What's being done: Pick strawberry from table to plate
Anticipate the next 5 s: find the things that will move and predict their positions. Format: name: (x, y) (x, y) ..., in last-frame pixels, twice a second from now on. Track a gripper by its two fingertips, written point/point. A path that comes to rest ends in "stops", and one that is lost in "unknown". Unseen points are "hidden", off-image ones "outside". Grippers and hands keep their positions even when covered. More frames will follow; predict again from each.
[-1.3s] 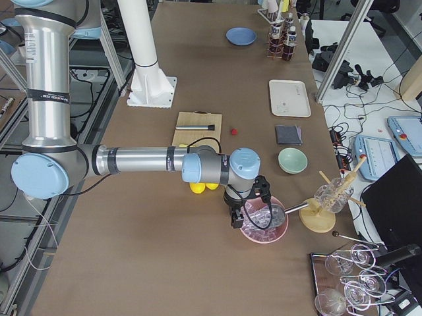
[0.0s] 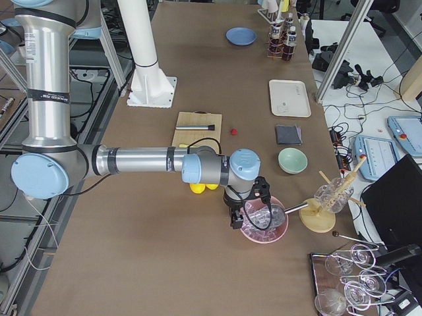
robot's left gripper: outside outside outside outside (250, 3)/(247, 7) (248, 18)/(246, 23) (246, 24)/(244, 28) (242, 28)/(241, 30) stops
robot's right gripper: (228, 202)/(233, 224) (228, 202)/(233, 224) (232, 198)/(237, 220) (249, 172)/(258, 193) (252, 151)/(262, 170) (251, 142)/(258, 159) stops

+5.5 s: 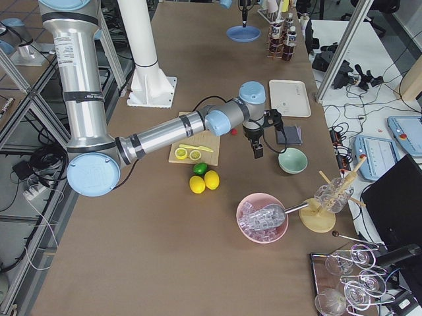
blue plate: (243, 34) (243, 58) (240, 78) (235, 88) (233, 90) stops
robot's left gripper: (242, 30)/(242, 30) (241, 51)/(241, 51) (236, 71)/(236, 72) (230, 79)/(230, 79) (230, 79)/(229, 79) (238, 56)/(237, 61) (245, 25)/(243, 29) (247, 5)/(244, 9) stops
robot's right gripper: (251, 140)/(257, 157) (251, 140)/(257, 157) (251, 140)/(256, 156) (251, 138)/(255, 155) (250, 138)/(254, 154) (249, 128)/(252, 143) (240, 118)/(240, 131) (234, 122)/(235, 134) (233, 126)/(234, 137) (233, 128)/(233, 136) (234, 124)/(235, 129)

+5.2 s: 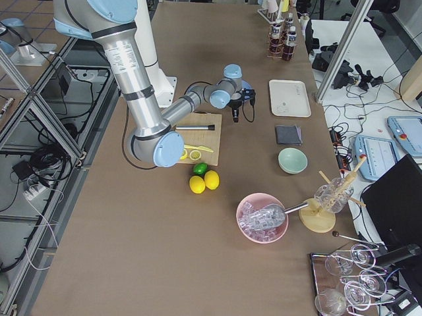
robot's left gripper: outside/(245, 4) outside outside outside outside outside outside outside outside stops
robot's right gripper: (236, 118)/(236, 122) (236, 106)/(236, 110) (233, 94)/(233, 98) (231, 90)/(231, 94) (231, 89)/(230, 93) (231, 91)/(231, 94) (233, 89)/(232, 95) (248, 88)/(249, 99) (266, 112)/(270, 126) (270, 157)/(278, 174) (252, 197)/(260, 219)

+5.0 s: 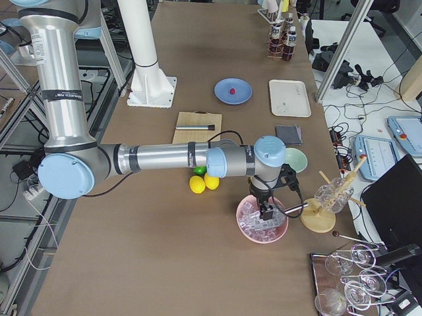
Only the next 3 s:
robot's right gripper: (253, 195)/(262, 216) (245, 204)/(253, 226) (242, 205)/(250, 228) (240, 207)/(247, 230) (238, 208)/(245, 231) stops

